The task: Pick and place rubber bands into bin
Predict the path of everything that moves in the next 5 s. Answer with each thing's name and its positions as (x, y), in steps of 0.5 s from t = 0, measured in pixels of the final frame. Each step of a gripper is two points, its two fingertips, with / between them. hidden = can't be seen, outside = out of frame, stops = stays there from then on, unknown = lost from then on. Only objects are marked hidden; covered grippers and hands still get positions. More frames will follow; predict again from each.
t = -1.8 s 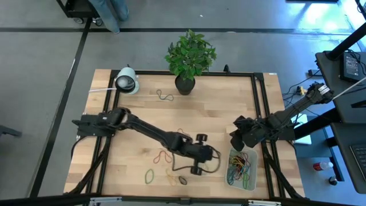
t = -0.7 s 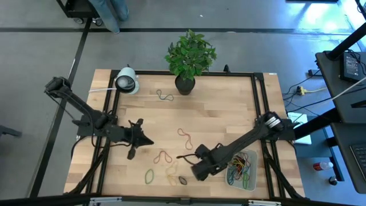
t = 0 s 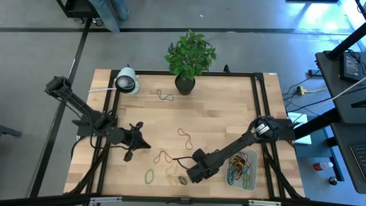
robot's left gripper: (151, 148)/(151, 148) (150, 149)/(150, 149) (149, 150)/(149, 150) (150, 148)/(150, 148) (153, 141)/(152, 143) (153, 138)/(153, 142) (155, 134)/(155, 139) (170, 145)/(170, 149) (165, 148)/(165, 152) (161, 150)/(162, 154) (165, 155)/(165, 155)
robot's right gripper: (205, 167)/(208, 165) (207, 164)/(207, 164) (236, 159)/(236, 159) (244, 162)/(244, 162) (247, 160)/(250, 159) (249, 162)/(253, 158) (246, 151)/(248, 148) (240, 136)/(241, 134) (238, 133)/(239, 131) (237, 133)/(238, 131) (231, 133)/(232, 131)

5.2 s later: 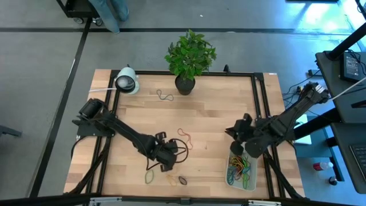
red rubber band: hidden hidden (190, 145) hidden hidden (230, 140) (242, 156) stops
robot's left gripper: (171, 152)/(171, 152) (186, 139)/(186, 139) (191, 137)/(191, 137) (193, 137)/(193, 137) (194, 137)/(195, 141) (188, 135)/(189, 139) (188, 133)/(189, 138) (188, 129)/(190, 133) (188, 130)/(190, 134) (177, 138)/(178, 138) (160, 134)/(160, 134)
robot's right gripper: (226, 132)/(226, 130) (205, 143)/(206, 138) (192, 145)/(194, 137) (192, 141)/(192, 140) (199, 139)/(199, 138) (237, 148)/(237, 148) (250, 157)/(251, 157) (246, 161)/(248, 158) (250, 161)/(252, 156) (243, 154)/(245, 149) (215, 143)/(216, 140)

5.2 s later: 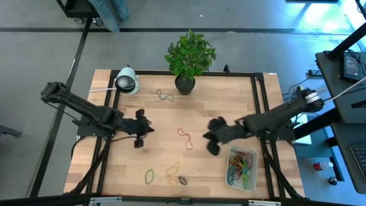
red rubber band: (185, 138) (185, 138) (185, 138) (186, 139) hidden hidden (240, 170) hidden hidden hidden hidden
robot's left gripper: (155, 131)/(155, 131) (149, 127)/(149, 127) (147, 130)/(147, 131) (147, 131)/(147, 131) (148, 130)/(148, 131) (150, 130)/(150, 130) (151, 129)/(151, 130) (152, 127)/(152, 127) stops
robot's right gripper: (204, 137)/(204, 136) (185, 129)/(185, 129) (180, 132)/(183, 129) (183, 132)/(183, 132) (185, 134)/(185, 134) (206, 142)/(206, 142) (240, 162)/(240, 162) (247, 175)/(247, 175) (241, 179)/(241, 179) (241, 180)/(244, 179) (242, 182)/(248, 178)

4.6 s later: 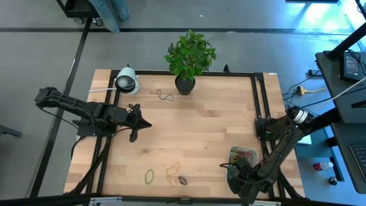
black rubber band: (182, 180) (182, 180) (182, 180) (182, 180) hidden hidden hidden hidden (225, 158) hidden hidden
robot's left gripper: (152, 126)/(152, 126) (153, 126)/(153, 126) (161, 135)/(161, 136) (174, 151)/(173, 152) (188, 167)/(185, 172) (187, 175)/(183, 180) (183, 178)/(183, 178) (208, 161)/(208, 161) (224, 155)/(224, 156) (234, 152)/(234, 152) (241, 164)/(241, 164)
robot's right gripper: (241, 181)/(245, 179) (243, 181)/(250, 177) (249, 160)/(249, 159) (248, 149)/(248, 148) stops

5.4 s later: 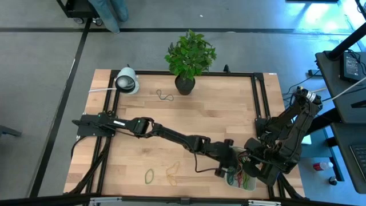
robot's left gripper: (238, 162)/(237, 166) (237, 160)/(235, 165) (217, 156)/(217, 156) (184, 143)/(184, 143) (156, 133)/(156, 133) (149, 132)/(149, 132) (144, 132)/(144, 132) (143, 131)/(143, 131) (144, 127)/(144, 127) (146, 122)/(146, 122) (145, 123)/(145, 123)
robot's right gripper: (247, 153)/(247, 153) (246, 153)/(247, 153) (241, 150)/(241, 149) (220, 141)/(221, 141) (180, 123)/(180, 123) (168, 111)/(171, 109) (170, 105)/(175, 102) (166, 102)/(171, 99) (167, 107)/(167, 107) (163, 110)/(163, 110) (156, 99)/(159, 95)

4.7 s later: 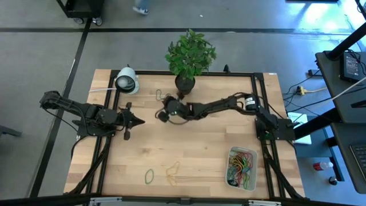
grey rubber band: (163, 96) hidden hidden (160, 113) (167, 122) (179, 137) hidden (235, 163) (235, 164) stops
robot's left gripper: (145, 123)/(145, 123) (145, 123)/(145, 123) (144, 124)/(144, 124) (144, 124)/(144, 124) (145, 124)/(145, 124) (147, 123)/(147, 124) (152, 129)/(152, 129) (158, 133)/(158, 133) (164, 138)/(164, 138) (168, 140)/(168, 140) (168, 140)/(168, 140)
robot's right gripper: (162, 102)/(163, 101) (154, 98)/(158, 93) (158, 101)/(161, 98) (163, 113)/(163, 113) (177, 119)/(177, 119) (193, 132)/(193, 132) (200, 141)/(200, 141) (232, 155)/(232, 155) (245, 165)/(245, 165) (240, 170)/(241, 168) (247, 177)/(249, 171)

